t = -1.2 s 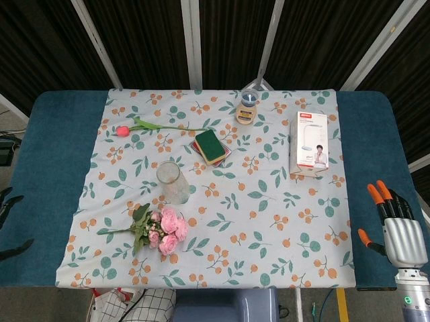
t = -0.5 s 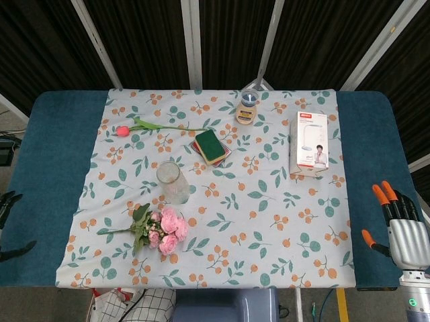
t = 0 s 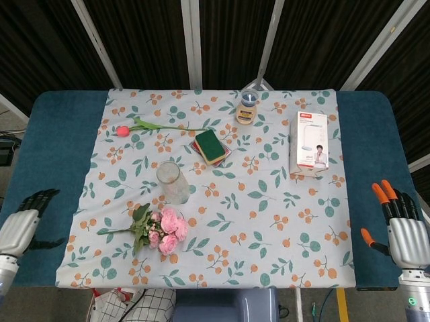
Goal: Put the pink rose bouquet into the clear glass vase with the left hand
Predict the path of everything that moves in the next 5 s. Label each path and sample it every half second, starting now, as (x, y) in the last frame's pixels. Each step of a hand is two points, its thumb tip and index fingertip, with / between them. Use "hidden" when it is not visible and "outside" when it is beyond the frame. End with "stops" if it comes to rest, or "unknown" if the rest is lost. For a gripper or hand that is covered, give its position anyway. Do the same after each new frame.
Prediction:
pink rose bouquet: (156, 230) (156, 230) (156, 230) (156, 231) (157, 233) (157, 236) (158, 233) (161, 230) (159, 203) (166, 167) (176, 140)
left robot hand: (64, 240)/(59, 191) (109, 240)/(110, 194) (137, 247)/(142, 202) (152, 248)/(157, 208) (158, 249)/(162, 213) (157, 247)/(161, 215) (154, 244)/(158, 212) (154, 244)/(157, 208) (144, 221)/(146, 176) (147, 186)/(142, 140) (157, 160)/(149, 114)
right robot hand: (362, 229)/(374, 184) (362, 228)/(374, 183) (365, 228)/(378, 183) (366, 227)/(380, 182) (366, 227)/(380, 182) (365, 227)/(379, 182) (364, 228)/(378, 182) (364, 228)/(379, 182) (364, 227)/(380, 182) (366, 224)/(383, 179) (369, 220)/(389, 177)

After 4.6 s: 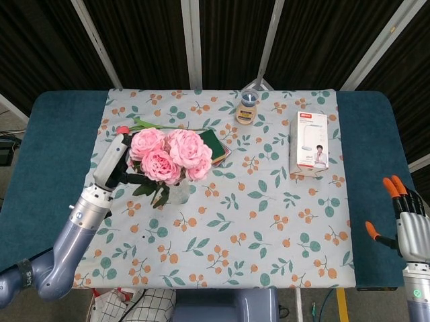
pink rose bouquet: (169, 160) (177, 135) (179, 122) (189, 134) (194, 145) (181, 151) (177, 155) (170, 164) (160, 171) (154, 174) (153, 174)
left robot hand: (150, 180)/(143, 135) (159, 156)/(150, 109) (161, 141)/(154, 97) (171, 151)/(166, 108) (177, 160)/(173, 119) (167, 167)/(161, 126) (160, 171)/(165, 128) (149, 176)/(169, 129) (136, 181)/(160, 131) (129, 188)/(146, 139) (120, 199)/(126, 152)
right robot hand: (367, 223)/(384, 178) (370, 219)/(390, 176) (372, 217)/(394, 176) (374, 216)/(397, 175) (375, 215)/(400, 174) (373, 215)/(398, 174) (372, 217)/(396, 176) (372, 217)/(396, 176) (370, 217)/(395, 176) (369, 217)/(393, 176) (367, 217)/(390, 176)

